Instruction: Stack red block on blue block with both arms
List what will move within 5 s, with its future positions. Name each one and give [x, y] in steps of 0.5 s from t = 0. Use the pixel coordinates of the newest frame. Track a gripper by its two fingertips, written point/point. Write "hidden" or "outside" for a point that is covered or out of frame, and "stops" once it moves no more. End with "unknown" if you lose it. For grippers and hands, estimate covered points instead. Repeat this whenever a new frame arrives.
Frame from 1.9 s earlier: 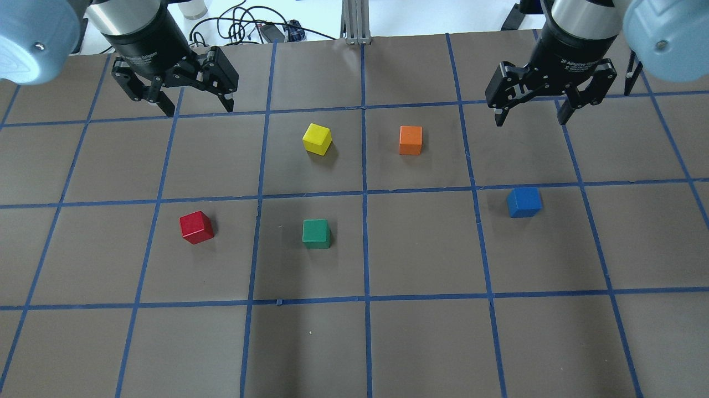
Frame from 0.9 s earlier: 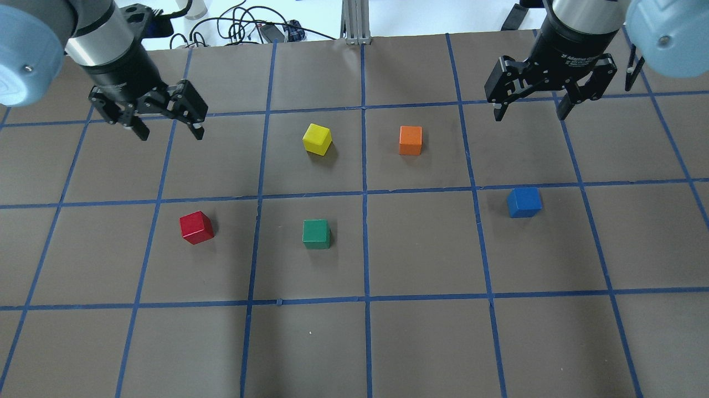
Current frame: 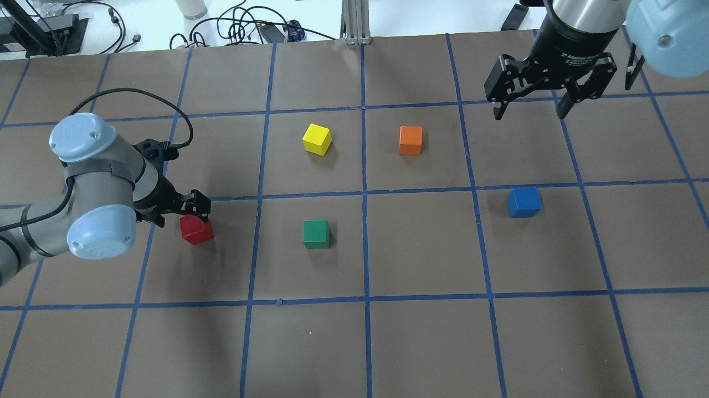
red block: [196, 228] [196, 228] [214, 201] [236, 174] [323, 183] [356, 192] [376, 203] [376, 209] stops
robot's left gripper: [164, 222]/[204, 217] [175, 237]/[212, 229] [175, 223]/[199, 219] [225, 179]/[250, 179] [310, 188]/[335, 187] [350, 196]/[375, 194] [363, 205]/[387, 205] [344, 185]/[385, 183] [261, 140]/[308, 135] [166, 123]/[217, 116] [148, 124]/[199, 116]
robot's right gripper: [499, 115]/[556, 114] [499, 116]/[556, 115] [499, 116]/[556, 115] [499, 116]/[557, 115] [501, 116]/[558, 115] [501, 116]/[559, 115] [501, 116]/[559, 115] [498, 119]/[555, 118] [444, 143]/[497, 144] [369, 166]/[414, 172] [355, 191]/[393, 203]

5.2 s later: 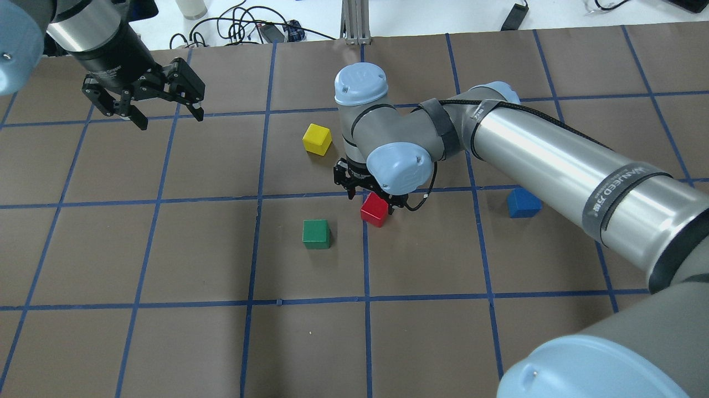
red block: [376, 209] [376, 208] [384, 198] [445, 171] [513, 171] [530, 188] [540, 195] [541, 194] [541, 192] [538, 190] [535, 192]
robot's left gripper: [148, 126]/[200, 117] [150, 128]/[201, 120] [151, 128]/[202, 120] [158, 130]/[209, 122] stops
robot's right gripper: [356, 196]/[392, 210] [360, 202]/[389, 215] [371, 195]/[393, 204] [424, 166]/[450, 173] [499, 172]/[527, 174] [518, 187]/[544, 187] [527, 194]/[553, 194] [528, 200]/[554, 199] [528, 193]/[554, 193] [524, 189]/[550, 188] [522, 191]/[548, 191]

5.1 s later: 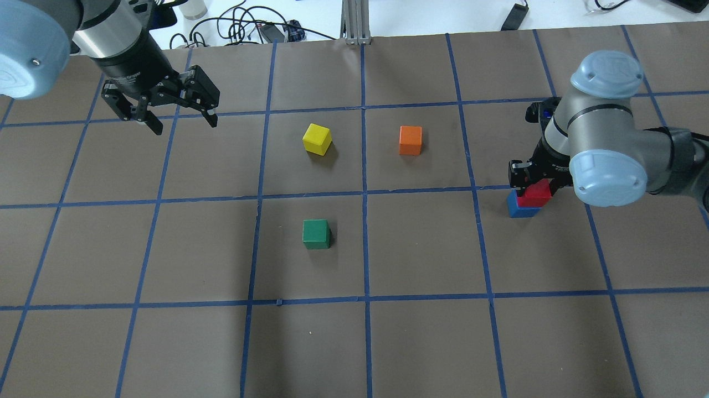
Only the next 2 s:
robot's right gripper: [521, 191]/[548, 191] [514, 185]/[558, 184] [502, 144]/[552, 142] [465, 113]/[523, 110] [464, 119]/[522, 117]

